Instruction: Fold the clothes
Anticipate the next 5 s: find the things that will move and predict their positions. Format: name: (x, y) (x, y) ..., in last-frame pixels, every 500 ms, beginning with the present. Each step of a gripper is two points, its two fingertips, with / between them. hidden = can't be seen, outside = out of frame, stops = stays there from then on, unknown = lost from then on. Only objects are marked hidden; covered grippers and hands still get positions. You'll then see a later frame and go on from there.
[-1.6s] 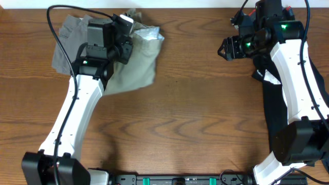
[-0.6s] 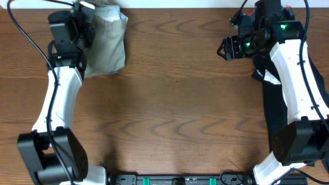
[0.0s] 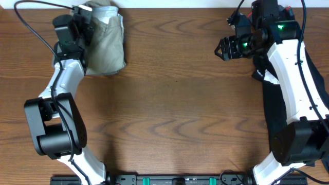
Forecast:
robot's left gripper: (77, 21)/(78, 21) (51, 12)/(79, 18) (66, 23)/(93, 25) (69, 26)/(95, 26) (96, 33)/(118, 35) (98, 33)/(120, 35) (82, 7)/(108, 8) (91, 28)/(112, 28) (87, 22)/(109, 21) outside outside
robot's right gripper: (216, 52)/(230, 50) (208, 50)/(223, 47) (210, 49)/(225, 45) (210, 48)/(226, 45) (210, 48)/(226, 44) (210, 49)/(226, 45) (210, 49)/(226, 45) (209, 49)/(225, 46) (209, 49)/(225, 46) (207, 40)/(226, 35) (225, 13)/outside

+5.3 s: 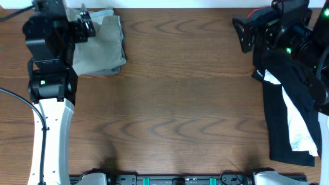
robot's left gripper: (51, 12)/(85, 9) (70, 59)/(99, 57) (72, 68)/(101, 66) (72, 68)/(101, 66) (72, 68)/(101, 66) (72, 68)/(101, 66) (72, 68)/(101, 66) (72, 68)/(101, 66) (87, 70)/(116, 74) (103, 94)/(130, 102) (100, 99)/(127, 105)
robot's right gripper: (234, 22)/(270, 7) (237, 22)/(274, 10) (235, 71)/(266, 63) (231, 100)/(259, 94) (233, 104)/(261, 99) stops

